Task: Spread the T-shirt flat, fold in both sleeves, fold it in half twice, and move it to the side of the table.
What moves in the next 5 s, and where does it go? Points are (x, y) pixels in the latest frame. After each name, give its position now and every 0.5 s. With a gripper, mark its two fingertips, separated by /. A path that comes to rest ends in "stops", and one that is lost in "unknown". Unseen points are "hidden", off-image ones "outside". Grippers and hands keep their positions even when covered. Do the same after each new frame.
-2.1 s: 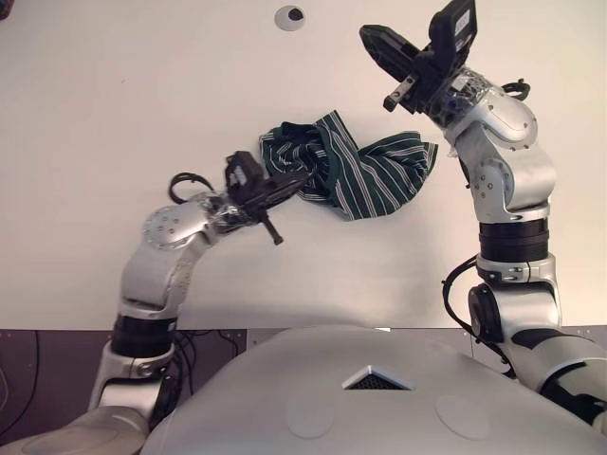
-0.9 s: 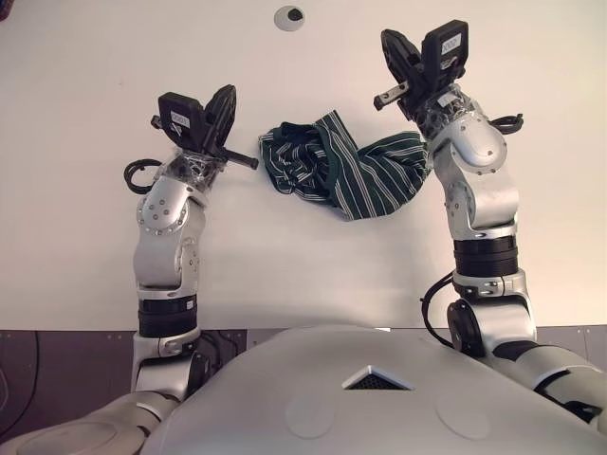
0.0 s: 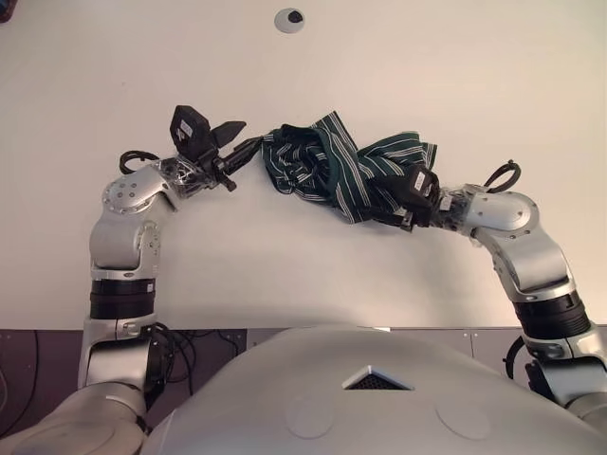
green striped T-shirt: (347, 168) (347, 163) (347, 158) (347, 157) (347, 157) (337, 127) (325, 88) (336, 62) (353, 38) (345, 97) (338, 156)
left gripper: (246, 123)/(263, 138) (261, 125)/(272, 136) (277, 128)/(281, 133) (281, 125)/(284, 131) (281, 127)/(284, 132) outside outside outside outside outside (269, 87)/(272, 91)
right gripper: (362, 212)/(371, 181) (358, 186)/(364, 164) (355, 160)/(357, 147) (346, 184)/(349, 169) (345, 191)/(351, 175) outside outside outside outside outside (366, 43)/(369, 37)

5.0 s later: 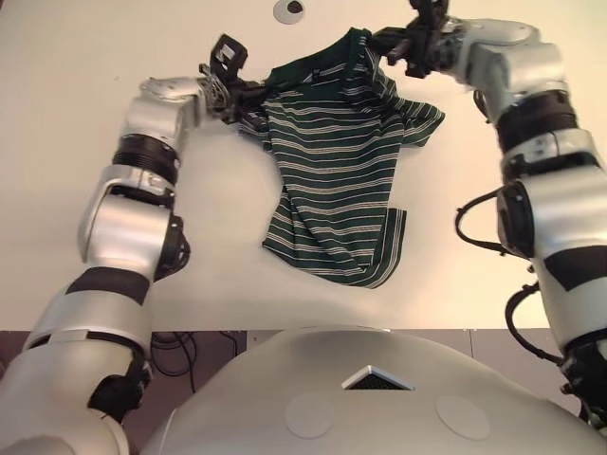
green striped T-shirt: (338, 156) (335, 152) (332, 149) (333, 146) (338, 144) (346, 141) (344, 137) (329, 131) (327, 134) (334, 141) (347, 150)
left gripper: (269, 87)/(272, 91) (262, 103)/(265, 108) (255, 120)/(259, 124) (245, 120)/(249, 125) (242, 106)/(244, 110) (261, 84)/(263, 89) (244, 95)/(247, 100) (218, 17)/(230, 22) (256, 128)/(264, 132) (271, 178)/(277, 183) (270, 186)/(278, 193)
right gripper: (366, 43)/(369, 37) (383, 54)/(389, 48) (401, 66)/(410, 59) (411, 86)/(419, 72) (419, 105)/(423, 84) (436, 96)/(439, 85) (441, 85)/(443, 77) (407, 3)/(412, 0) (391, 156)/(394, 144) (384, 210)/(386, 194) (382, 199)/(383, 183)

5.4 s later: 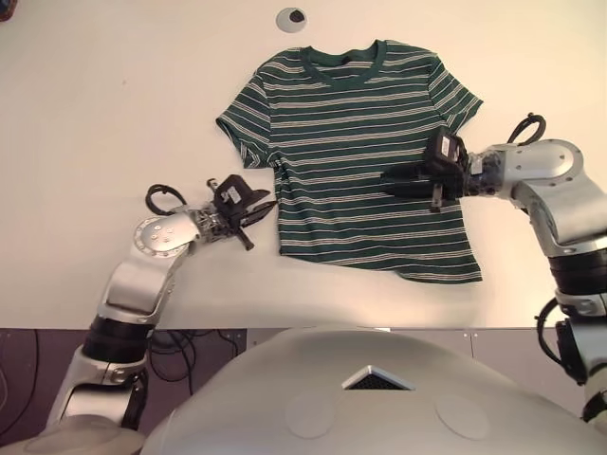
green striped T-shirt: (358, 158) (364, 154) (367, 152) (362, 148) (350, 138) (350, 131) (353, 125) (345, 155) (358, 172) (377, 146) (360, 144)
left gripper: (269, 192)/(278, 202) (339, 194)/(342, 202) (339, 163)/(342, 170) (261, 107)/(266, 114) (220, 89)/(223, 94) (290, 102)/(293, 108) (322, 150)/(323, 155) (305, 218)/(306, 225) (269, 264)/(273, 271) (241, 193)/(245, 203) (223, 136)/(228, 144)
right gripper: (380, 190)/(381, 174) (382, 155)/(386, 141) (387, 141)/(392, 127) (391, 149)/(395, 135) (387, 141)/(393, 128) (379, 139)/(386, 129) (382, 114)/(392, 103) (387, 117)/(398, 104) (404, 116)/(414, 105) (403, 119)/(413, 104) (387, 133)/(395, 118)

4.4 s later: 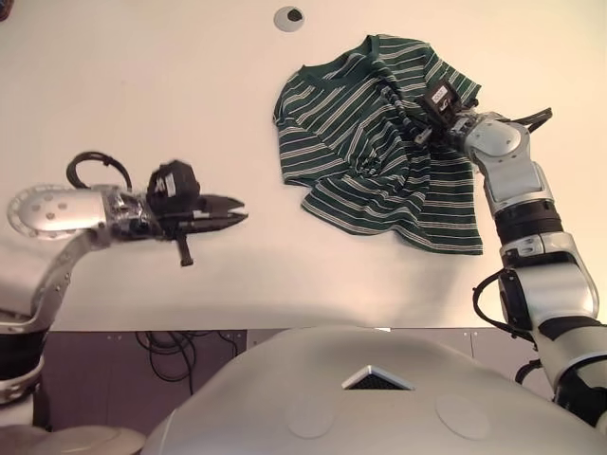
green striped T-shirt: (380, 147) (364, 145) (347, 142) (334, 140) (334, 140) (334, 140) (334, 140) (285, 136) (289, 136) stops
left gripper: (245, 204)/(249, 215) (227, 148)/(232, 156) (209, 91)/(215, 96) (196, 53)/(203, 57) (206, 88)/(211, 100) (197, 93)/(207, 100) (202, 92)/(207, 96) (142, 97)/(147, 100) (212, 53)/(218, 57) (240, 35)/(247, 38) (172, 51)/(184, 47)
right gripper: (406, 116)/(416, 101) (390, 130)/(398, 115) (374, 144)/(380, 129) (369, 136)/(376, 122) (410, 40)/(423, 33) (392, 60)/(404, 51) (394, 57)/(407, 48) (396, 52)/(409, 45) (396, 53)/(410, 45) (399, 55)/(413, 48) (386, 68)/(395, 58)

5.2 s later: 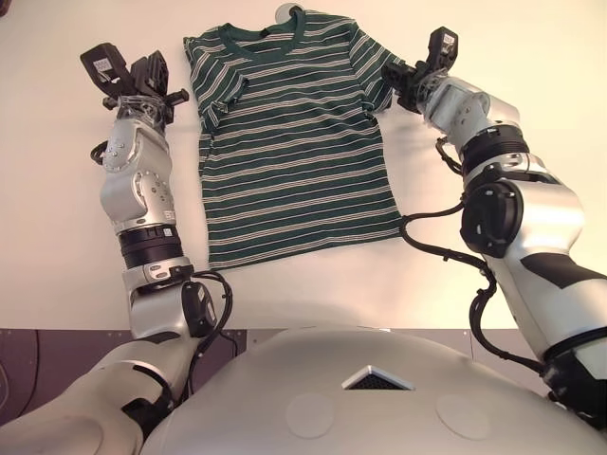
green striped T-shirt: (292, 136) (292, 136) (296, 136) (309, 132) (309, 134) (309, 137) (307, 140) (310, 147) (322, 168) (334, 190) (327, 169)
left gripper: (144, 57)/(158, 51) (142, 55)/(156, 49) (142, 56)/(156, 50) (142, 55)/(157, 49) (144, 58)/(158, 52) (175, 116)/(185, 113) (237, 232)/(240, 237) (243, 246)/(247, 251) (251, 259)/(254, 264) (259, 272)/(261, 277) (239, 189)/(242, 194)
right gripper: (381, 73)/(388, 63) (373, 70)/(379, 59) (372, 51)/(376, 46) (346, 17)/(350, 11) (327, 9)/(332, 4) (353, 69)/(359, 64) (425, 204)/(432, 197) (413, 229)/(416, 224) (432, 247)/(436, 242) (452, 264)/(455, 259) (430, 183)/(433, 179)

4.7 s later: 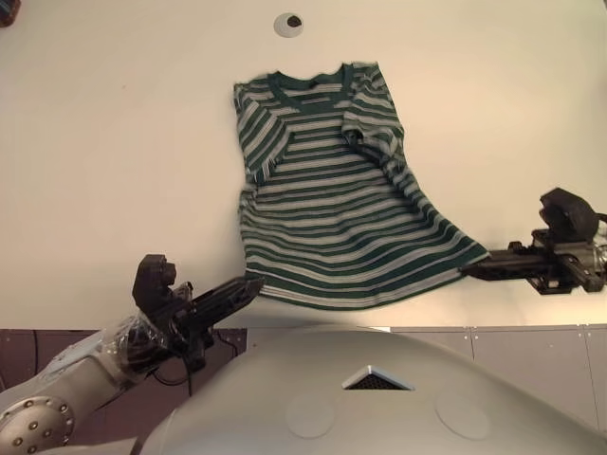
green striped T-shirt: (339, 199) (320, 149) (323, 122) (326, 121) (321, 120) (317, 115) (314, 109) (314, 114) (314, 121) (312, 129) (302, 141)
left gripper: (262, 277)/(264, 282) (225, 130)/(227, 136) (228, 61)/(231, 68) (242, 49)/(247, 55) (229, 31)/(236, 35) (221, 52)/(231, 54) (240, 138)/(250, 144) (221, 125)/(233, 129) (193, 86)/(206, 87) (178, 70)/(191, 70) (218, 142)/(227, 149)
right gripper: (460, 271)/(463, 266) (410, 125)/(413, 120) (401, 46)/(403, 41) (401, 44)/(410, 35) (380, 44)/(390, 34) (367, 57)/(373, 48) (375, 107)/(379, 98) (360, 141)/(363, 132) (339, 170)/(342, 163) (325, 189)/(327, 182) (340, 167)/(343, 159)

